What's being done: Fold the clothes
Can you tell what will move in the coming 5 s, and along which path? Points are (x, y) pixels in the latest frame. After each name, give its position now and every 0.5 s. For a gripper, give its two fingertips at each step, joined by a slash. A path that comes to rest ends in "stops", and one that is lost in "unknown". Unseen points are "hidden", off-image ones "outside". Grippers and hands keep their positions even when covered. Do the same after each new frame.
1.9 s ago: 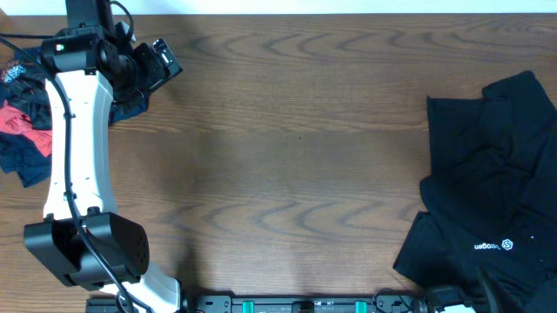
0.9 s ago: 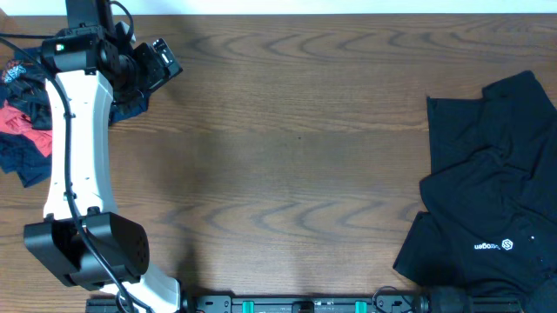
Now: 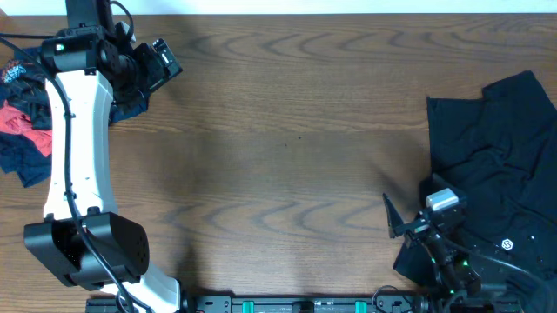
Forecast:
robot's left gripper: (144, 93)/(180, 68) (144, 93)/(180, 68) (144, 93)/(180, 68) (142, 95)/(179, 71) (94, 35)/(144, 27) outside outside/(83, 24) (62, 135)/(130, 124) (89, 170)/(150, 160) (124, 170)/(175, 167) (135, 178)/(184, 176)

